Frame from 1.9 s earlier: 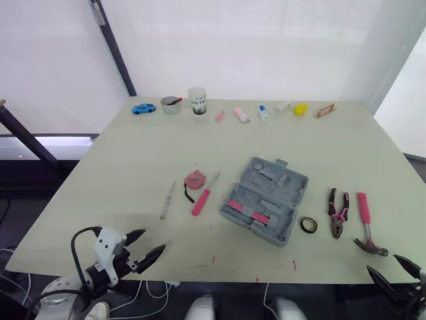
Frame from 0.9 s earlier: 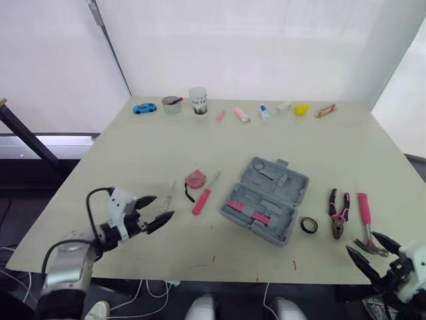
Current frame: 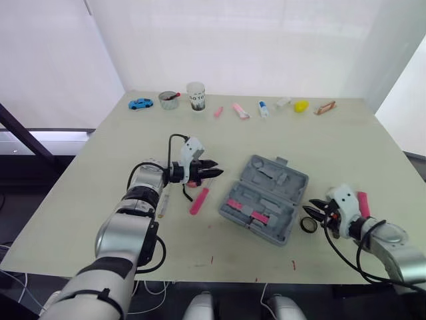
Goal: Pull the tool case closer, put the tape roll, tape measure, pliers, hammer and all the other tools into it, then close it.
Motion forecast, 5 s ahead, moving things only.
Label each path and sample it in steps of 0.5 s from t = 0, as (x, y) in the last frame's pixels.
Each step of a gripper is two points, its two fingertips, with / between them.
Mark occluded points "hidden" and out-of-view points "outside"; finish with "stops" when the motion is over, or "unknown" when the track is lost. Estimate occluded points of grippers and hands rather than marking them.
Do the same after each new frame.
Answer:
grey tool case: (264, 201) (262, 199) (260, 199) (253, 195) (252, 197) (250, 199) (249, 206) (247, 212) (247, 221) (250, 231) (250, 237)
left gripper: (218, 164)/(224, 171) (220, 177)/(222, 179) (226, 177)/(228, 179) (224, 177)/(226, 179) (224, 179)/(225, 181) (223, 181)/(224, 183) (222, 191)/(223, 193) (220, 198)/(221, 200) (218, 210)/(218, 212) (217, 223)/(217, 225) (216, 229)/(216, 231)
right gripper: (309, 200)/(302, 207) (300, 207)/(298, 209) (292, 202)/(290, 203) (282, 196)/(281, 198) (281, 198)/(280, 200) (280, 200)/(280, 202) (281, 206)/(280, 208) (280, 212)/(279, 214) (280, 218)/(279, 220) (281, 225)/(280, 226) (281, 227)/(280, 229)

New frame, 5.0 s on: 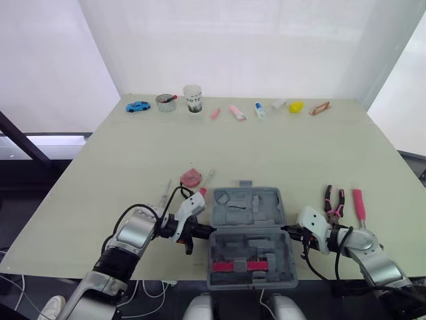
grey tool case: (250, 237) (252, 237) (254, 242) (253, 244) (252, 245) stops
left gripper: (216, 229)/(216, 231) (219, 227)/(219, 229) (220, 232)/(220, 234) (219, 235)/(219, 237) (218, 236)/(217, 239) (218, 235)/(217, 238) (218, 236)/(217, 239) (218, 237)/(217, 239) stops
right gripper: (281, 227)/(280, 229) (284, 230)/(283, 231) (286, 235)/(286, 237) (285, 237)/(285, 239) (283, 237)/(283, 239) (282, 237)/(282, 239) (283, 240)/(282, 241) (283, 241)/(282, 243) (282, 241)/(282, 243) (282, 240)/(282, 242) (294, 239)/(293, 241)

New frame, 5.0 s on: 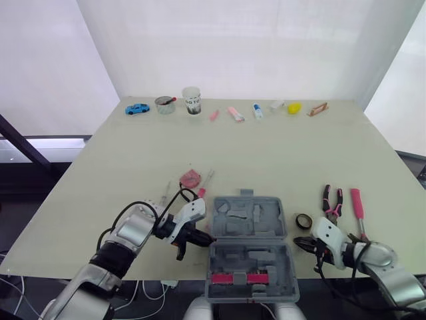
black tape roll: (306, 223) (306, 223) (306, 223) (306, 223) (306, 223) (306, 223) (306, 223) (306, 223) (297, 215) (282, 202) (240, 194)
left gripper: (216, 239)/(215, 241) (204, 233)/(204, 235) (154, 227)/(170, 244) (119, 242)/(140, 256) (158, 221)/(168, 247) (183, 206)/(186, 237) (198, 203)/(194, 237) (201, 202)/(198, 237) (199, 197)/(199, 231) (194, 190)/(199, 223) (169, 193)/(183, 220)
right gripper: (294, 239)/(293, 241) (314, 228)/(313, 230) (367, 239)/(356, 246) (407, 265)/(379, 276) (384, 239)/(357, 253) (338, 222)/(327, 248) (315, 219)/(313, 249) (306, 219)/(304, 234) (293, 211)/(292, 220) (279, 198)/(278, 206) (237, 191)/(236, 199)

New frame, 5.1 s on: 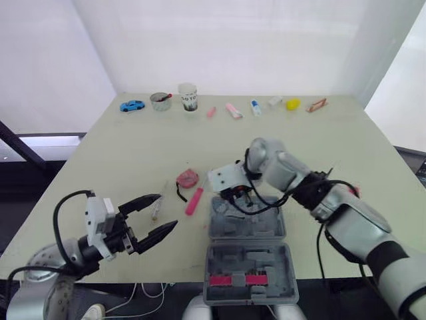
black tape roll: (228, 193) (219, 206) (221, 208) (221, 208) (221, 206) (220, 207) (217, 207) (219, 206) stops
left gripper: (162, 195)/(178, 221) (149, 196)/(169, 218) (153, 192)/(172, 215) (154, 190)/(173, 214) (154, 189)/(173, 211) (157, 186)/(173, 209) (155, 187)/(171, 210) (144, 196)/(161, 216) (130, 207)/(148, 223) (114, 224)/(134, 237) (109, 232)/(129, 246)
right gripper: (225, 191)/(224, 198) (217, 203)/(216, 212) (219, 205)/(218, 213) (218, 203)/(218, 213) (217, 197)/(217, 210) (220, 192)/(218, 203) (220, 204)/(219, 208) (265, 208)/(259, 212) (320, 210)/(310, 214) (373, 227)/(354, 233) (393, 243)/(367, 251)

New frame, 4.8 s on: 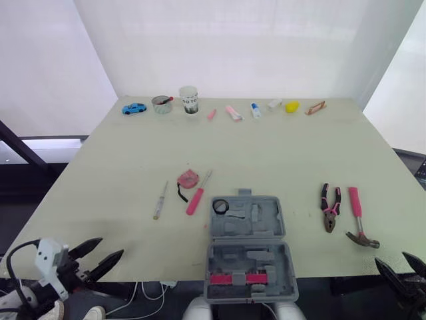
pink tape measure: (188, 178) (188, 178) (188, 178) (188, 178) (190, 177) (189, 180) (185, 186) (182, 191) (179, 197) (176, 203) (171, 220)
left gripper: (103, 238)/(124, 250) (117, 223)/(137, 239) (151, 194)/(172, 205) (176, 187)/(197, 189) (179, 187)/(189, 188) (180, 192)/(183, 194) (175, 203)/(182, 205) (169, 206)/(180, 209) (167, 212)/(175, 214) (166, 217)/(169, 219) (158, 235)/(164, 238)
right gripper: (402, 252)/(375, 257) (380, 229)/(355, 241) (319, 203)/(304, 227) (300, 185)/(286, 213) (298, 183)/(284, 211) (296, 182)/(282, 211) (292, 186)/(281, 219) (288, 193)/(280, 228) (288, 195)/(281, 230) stops

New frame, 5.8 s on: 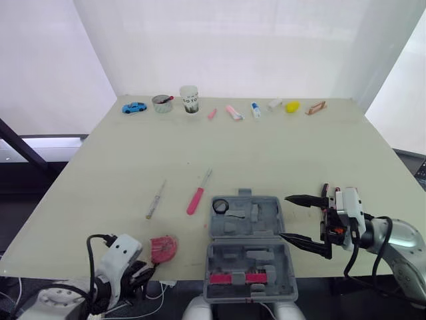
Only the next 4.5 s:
pink tape measure: (164, 249) (164, 249) (165, 248) (165, 248) (166, 247) (167, 245) (213, 211) (245, 192) (254, 196) (264, 200)
left gripper: (146, 263)/(155, 268) (142, 246)/(153, 268) (148, 232)/(152, 265) (164, 235)/(162, 267) (170, 233)/(169, 262) (169, 232)/(170, 259) (216, 197)/(215, 224) (244, 176)/(241, 204) (242, 175)/(238, 205) (241, 175)/(235, 205)
right gripper: (284, 198)/(278, 233) (282, 199)/(276, 235) (280, 196)/(274, 233) (277, 208)/(275, 249) (276, 217)/(280, 263) (276, 215)/(280, 260) (265, 208)/(258, 229) (261, 203)/(250, 209) (266, 201)/(259, 205) (272, 199)/(269, 201)

